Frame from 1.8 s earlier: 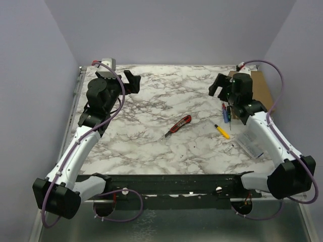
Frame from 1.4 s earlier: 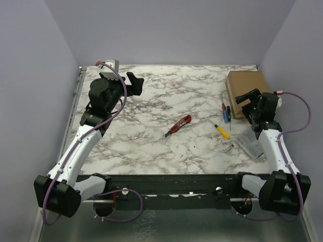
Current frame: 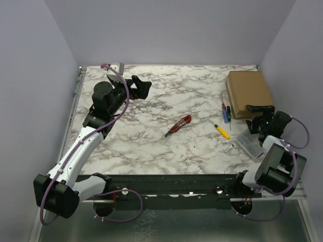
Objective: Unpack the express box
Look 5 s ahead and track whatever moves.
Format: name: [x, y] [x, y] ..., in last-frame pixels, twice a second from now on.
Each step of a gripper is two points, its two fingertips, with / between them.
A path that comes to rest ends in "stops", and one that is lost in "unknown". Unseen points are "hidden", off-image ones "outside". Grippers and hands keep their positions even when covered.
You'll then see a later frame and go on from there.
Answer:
brown cardboard box: [249, 94] [249, 94] [242, 94] [215, 95] [178, 98] [163, 104] [162, 103] [161, 100] [159, 104] [159, 107] [159, 109]
robot's left gripper: [134, 80]/[151, 82] [135, 80]/[151, 82] [136, 81]/[152, 83] [138, 82]/[154, 84] [158, 95]/[172, 108] [163, 107]/[173, 124] [162, 111]/[169, 127] [158, 109]/[165, 122] [155, 106]/[163, 120] [155, 107]/[164, 123] [161, 112]/[166, 128]
robot's right gripper: [248, 106]/[247, 120] [247, 105]/[245, 115] [247, 105]/[246, 114] [229, 99]/[230, 107] [194, 101]/[197, 109] [184, 105]/[187, 113] [182, 104]/[185, 112] [180, 104]/[183, 113] [178, 107]/[182, 116] [178, 109]/[182, 117] [178, 110]/[182, 119]

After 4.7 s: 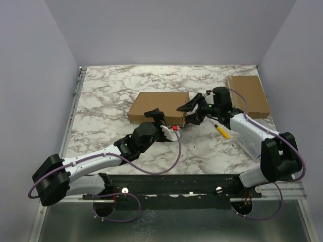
brown cardboard box: [159, 108] [157, 109] [156, 108] [151, 99] [146, 94] [144, 101] [141, 108] [143, 112] [146, 114] [144, 116] [144, 116]
robot's left gripper: [159, 110]/[166, 126] [159, 109]/[164, 125] [158, 109]/[160, 115] [149, 95]/[157, 100] [136, 95]/[143, 92] [136, 107]/[141, 98] [123, 118]/[132, 105] [130, 124]/[140, 112] [123, 118]/[133, 107] [108, 112]/[121, 103] [112, 96]/[126, 90]
robot's right gripper: [178, 110]/[182, 119] [177, 110]/[180, 119] [175, 107]/[180, 119] [198, 88]/[209, 96] [175, 115]/[189, 120] [179, 115]/[192, 122] [176, 118]/[189, 126] [175, 118]/[190, 125] [176, 112]/[192, 115] [167, 114]/[181, 117] [158, 115]/[169, 119]

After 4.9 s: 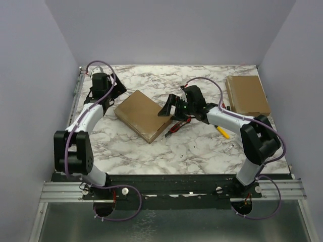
red utility knife: [178, 126] [178, 126] [179, 126] [179, 126] [179, 126] [181, 128] [189, 132] [185, 120] [179, 114] [180, 120] [183, 124]
robot's left gripper: [110, 95]/[124, 87] [121, 101]/[132, 97] [126, 107]/[137, 101] [122, 104]/[135, 100] [124, 105]/[137, 102] [127, 104]/[139, 101] [154, 106]/[163, 108] [171, 113]/[179, 118] [176, 119]/[179, 121] [179, 124]/[180, 125] [180, 130]/[180, 131]
robot's right gripper: [159, 115]/[170, 119] [158, 118]/[169, 122] [164, 110]/[178, 113] [181, 116]/[194, 123] [180, 115]/[189, 124] [186, 121]/[189, 124] [200, 124]/[200, 124] [190, 111]/[190, 111] [185, 105]/[185, 105] [182, 104]/[195, 105] [179, 122]/[184, 116]

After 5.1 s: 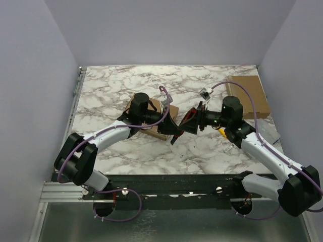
brown cardboard box: [149, 116] [149, 116] [149, 116] [149, 116] [172, 123] [182, 123] [182, 123] [182, 123] [181, 125] stops
red utility knife: [184, 125] [184, 128] [191, 121] [191, 123] [191, 127] [204, 121] [205, 108] [206, 99] [210, 104] [197, 103] [170, 97]
robot's left gripper: [181, 132]/[181, 133] [182, 135]/[181, 136] [157, 102]/[167, 109] [125, 102]/[137, 97] [164, 99]/[173, 100] [173, 90]/[183, 93] [143, 99]/[155, 95] [150, 118]/[157, 112] [153, 115]/[161, 108] [154, 98]/[160, 96] [157, 107]/[161, 105]
robot's right gripper: [178, 127]/[182, 121] [178, 125]/[179, 124] [190, 113]/[192, 112] [188, 118]/[191, 117] [190, 119]/[192, 119] [201, 112]/[204, 112] [204, 100]/[208, 100] [206, 91]/[210, 91] [209, 105]/[212, 105] [188, 93]/[192, 93] [164, 92]/[167, 91]

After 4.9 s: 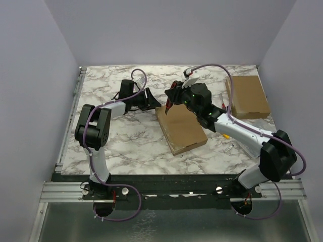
red utility knife: [171, 97] [166, 98] [162, 98] [161, 99] [160, 100] stops
robot's right gripper: [166, 91]/[169, 90] [163, 91]/[166, 90] [158, 91]/[161, 90] [156, 93]/[159, 92] [156, 92]/[159, 91] [156, 93]/[159, 92] stops

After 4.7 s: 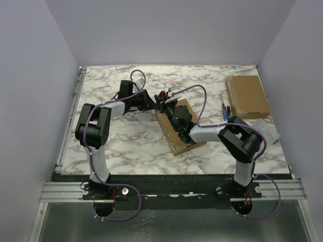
robot's left gripper: [157, 107]/[158, 107] [157, 107]/[158, 107] [157, 107]/[158, 107] [156, 107]/[158, 106] [150, 107]/[155, 103] [154, 110]/[158, 108] stops

